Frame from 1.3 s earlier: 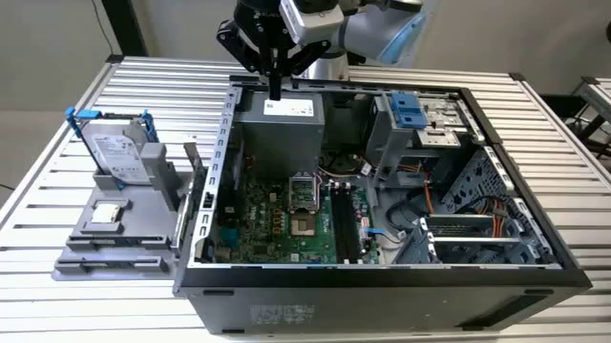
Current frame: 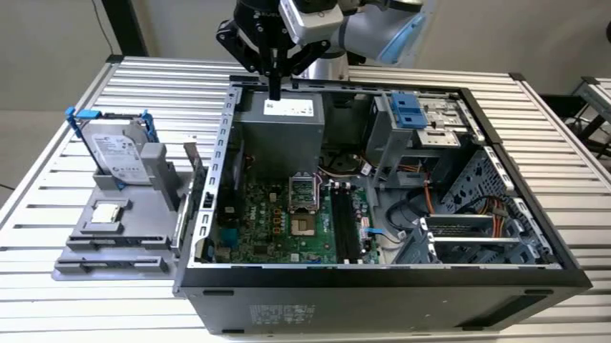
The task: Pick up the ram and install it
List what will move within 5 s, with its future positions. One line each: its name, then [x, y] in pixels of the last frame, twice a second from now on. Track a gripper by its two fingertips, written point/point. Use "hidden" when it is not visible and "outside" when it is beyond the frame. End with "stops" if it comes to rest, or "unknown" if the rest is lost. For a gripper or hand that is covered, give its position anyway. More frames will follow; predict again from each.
gripper: [276, 96]/[276, 96] [271, 96]/[271, 96] [263, 96]/[263, 96] [256, 96]/[256, 96] [248, 96]/[248, 96] [239, 95]/[239, 95] [230, 95]/[230, 95] [221, 95]/[221, 95] [212, 94]/[212, 94] [202, 94]/[202, 94] [191, 94]/[191, 94]

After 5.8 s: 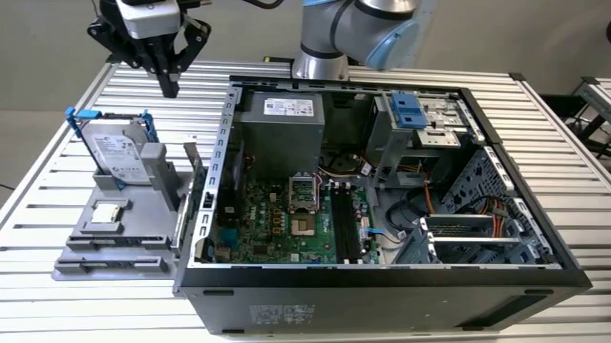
gripper: [173, 93]/[173, 93] [162, 93]/[162, 93] [150, 93]/[150, 93] [140, 92]/[140, 92] [133, 92]/[133, 92] [127, 92]/[127, 92] [120, 91]/[120, 91] [111, 91]/[111, 91] [102, 90]/[102, 90] [93, 89]/[93, 89] [83, 89]/[83, 89]

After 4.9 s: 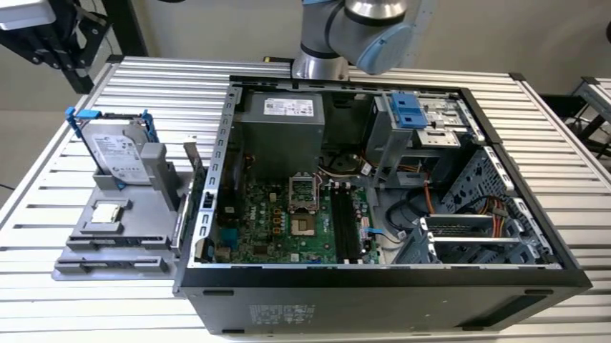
gripper: [85, 89]/[85, 89] [79, 88]/[79, 88] [78, 88]/[78, 88] [77, 91]/[77, 91] [72, 97]/[72, 97] [69, 102]/[69, 102] [65, 108]/[65, 108] [61, 113]/[61, 113] [57, 119]/[57, 119] [52, 126]/[52, 126] [45, 136]/[45, 136]

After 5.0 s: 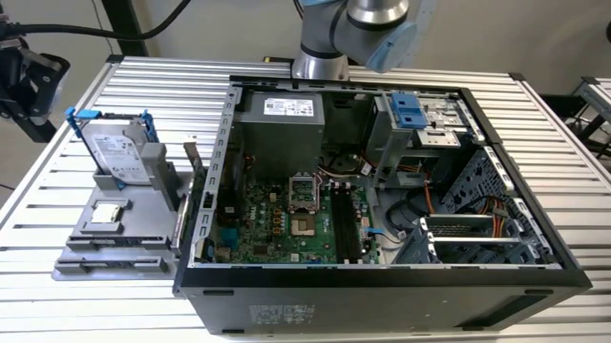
gripper: [45, 136]/[45, 136] [38, 145]/[38, 145] [36, 148]/[36, 148] stops

